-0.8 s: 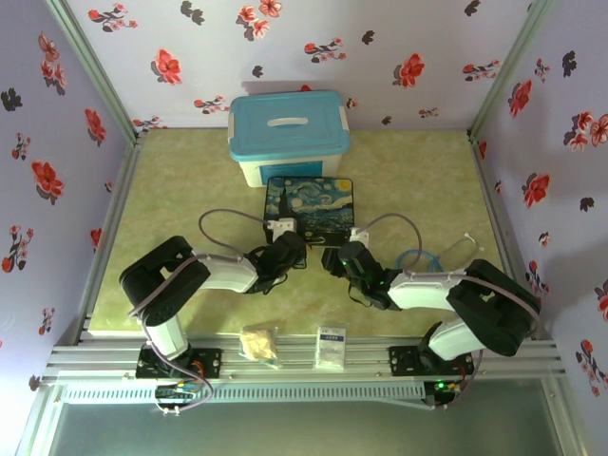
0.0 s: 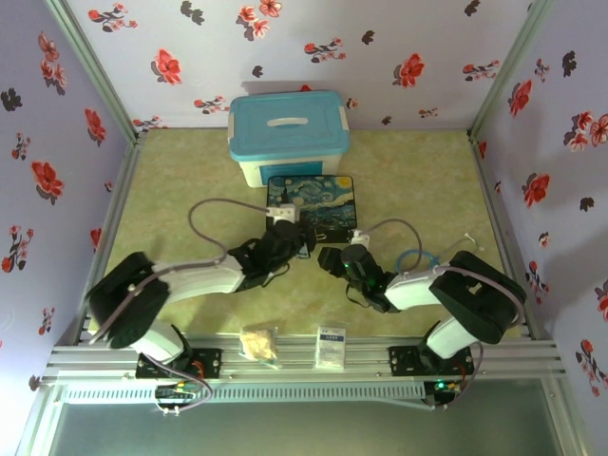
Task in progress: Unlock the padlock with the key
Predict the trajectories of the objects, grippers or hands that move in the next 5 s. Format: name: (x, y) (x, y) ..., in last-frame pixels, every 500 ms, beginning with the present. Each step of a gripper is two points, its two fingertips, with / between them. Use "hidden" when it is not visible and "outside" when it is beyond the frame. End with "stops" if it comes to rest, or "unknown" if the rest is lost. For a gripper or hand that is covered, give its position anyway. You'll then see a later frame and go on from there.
brass padlock with key: (315, 238) (306, 242) (303, 242) (305, 242) (309, 241) (307, 241) (306, 241) (307, 239) (314, 236) hidden hidden
robot's left gripper: (302, 232)/(312, 232) (255, 211)/(279, 206) (263, 208)/(284, 207) stops
robot's right gripper: (324, 251)/(338, 254) (305, 252)/(323, 254) (297, 251)/(315, 252) (307, 244)/(316, 245) (324, 242)/(331, 244) (321, 245)/(337, 249) (299, 242)/(320, 245) (307, 240)/(321, 241) (320, 234)/(331, 237) (337, 235)/(348, 238) (346, 241)/(362, 244)

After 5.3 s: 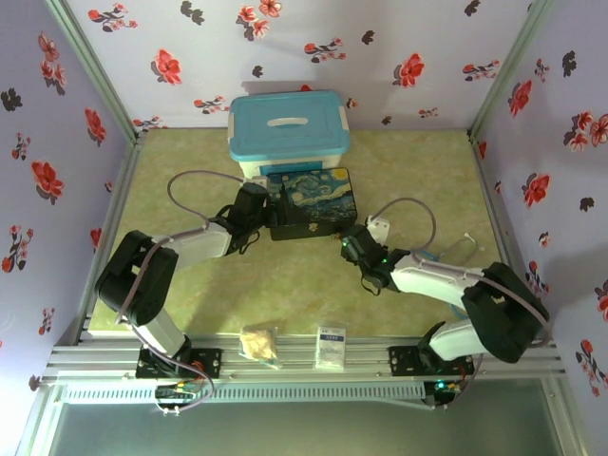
brass padlock with key: (341, 236) hidden hidden hidden hidden hidden hidden hidden (369, 260) stops
robot's left gripper: (264, 207)/(279, 206) (264, 207)/(279, 207) (264, 207)/(279, 207) (264, 207)/(279, 207) (264, 207)/(279, 207) (264, 207)/(279, 207) (260, 209)/(279, 208) (235, 196)/(266, 193) (172, 189)/(208, 184) (158, 219)/(191, 213) (161, 213)/(194, 208)
robot's right gripper: (352, 242)/(371, 248) (337, 231)/(356, 237) (351, 244)/(368, 250) (342, 232)/(358, 237) (349, 240)/(360, 243) (356, 249)/(365, 251) (360, 258)/(375, 259) (360, 217)/(391, 219) (434, 213)/(467, 225) (431, 210)/(463, 222) (407, 210)/(438, 216)

